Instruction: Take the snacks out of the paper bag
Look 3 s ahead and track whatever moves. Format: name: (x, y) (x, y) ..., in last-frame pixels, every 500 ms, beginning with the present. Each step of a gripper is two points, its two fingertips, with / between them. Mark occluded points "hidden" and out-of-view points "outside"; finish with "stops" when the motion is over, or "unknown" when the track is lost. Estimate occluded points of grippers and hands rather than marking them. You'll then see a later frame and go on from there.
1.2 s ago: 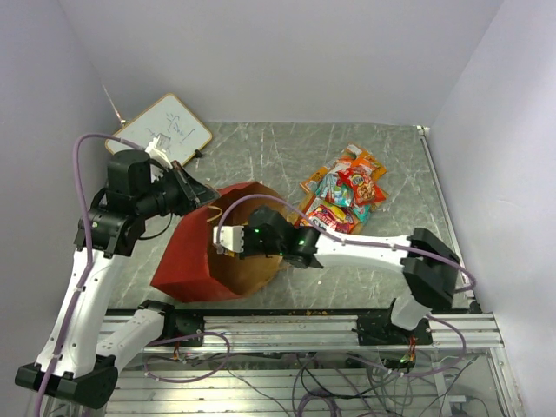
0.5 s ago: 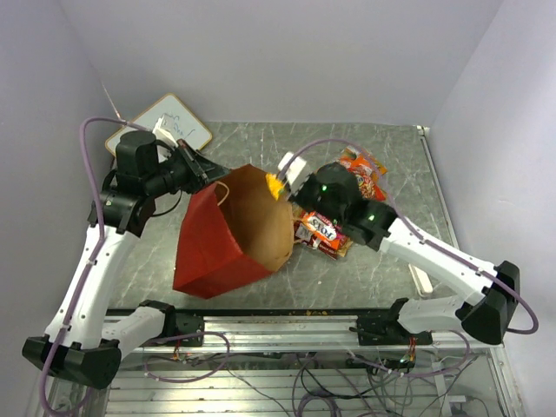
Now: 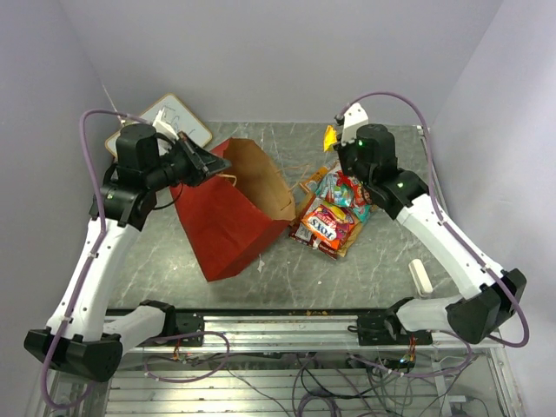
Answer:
red paper bag: (233, 207) (221, 214) (207, 220) (196, 224) (189, 226) stops
yellow candy packet: (331, 139) (334, 168) (334, 198) (333, 219) (326, 227) stops
robot's left gripper: (229, 163)/(229, 163) (183, 206)/(183, 206) (153, 235)/(153, 235) (126, 246)/(139, 235) (89, 232)/(119, 204) (71, 143)/(111, 124) (72, 124)/(114, 109)
robot's right gripper: (342, 152)/(343, 151) (340, 188)/(342, 187) (336, 211)/(337, 210) (331, 219)/(342, 213) (320, 181)/(352, 173) (360, 135)/(400, 132) (377, 119)/(419, 120)

